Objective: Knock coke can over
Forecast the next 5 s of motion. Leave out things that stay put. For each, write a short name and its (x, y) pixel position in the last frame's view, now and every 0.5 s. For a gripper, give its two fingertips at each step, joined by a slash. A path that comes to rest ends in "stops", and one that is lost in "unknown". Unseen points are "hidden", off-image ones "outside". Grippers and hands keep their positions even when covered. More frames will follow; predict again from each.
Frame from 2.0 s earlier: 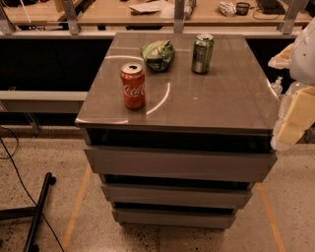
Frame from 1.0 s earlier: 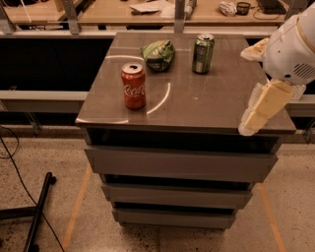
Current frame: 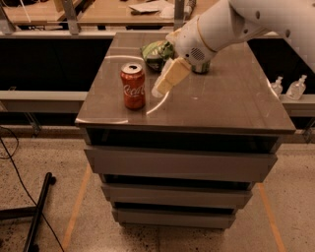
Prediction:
red coke can: (133, 86) (133, 86) (133, 86) (133, 86) (133, 86) (133, 86) (133, 86) (132, 86) (138, 81) (148, 76) (159, 72)
robot gripper: (156, 94)/(167, 37) (151, 93)/(166, 39) (140, 92)/(162, 45) (133, 95)/(158, 52) (127, 99)/(153, 59) (122, 102)/(149, 64) (120, 101)/(144, 65) (119, 91)/(136, 71) (125, 85)/(140, 68) (137, 80)/(150, 63) (148, 79)/(160, 59)

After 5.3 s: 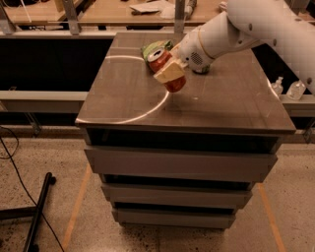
red coke can: (167, 70) (173, 77) (177, 86) (179, 95) (178, 103) (177, 108) (177, 102) (177, 107) (177, 104) stops
robot gripper: (156, 78)/(166, 56) (163, 86)/(172, 64) (167, 96)/(175, 74) (169, 107)/(175, 83) (169, 115)/(176, 86) (171, 121)/(178, 84) (177, 123)/(185, 75) (178, 122)/(188, 74) (179, 122)/(189, 73) (185, 123)/(192, 74) (191, 124)/(195, 74)

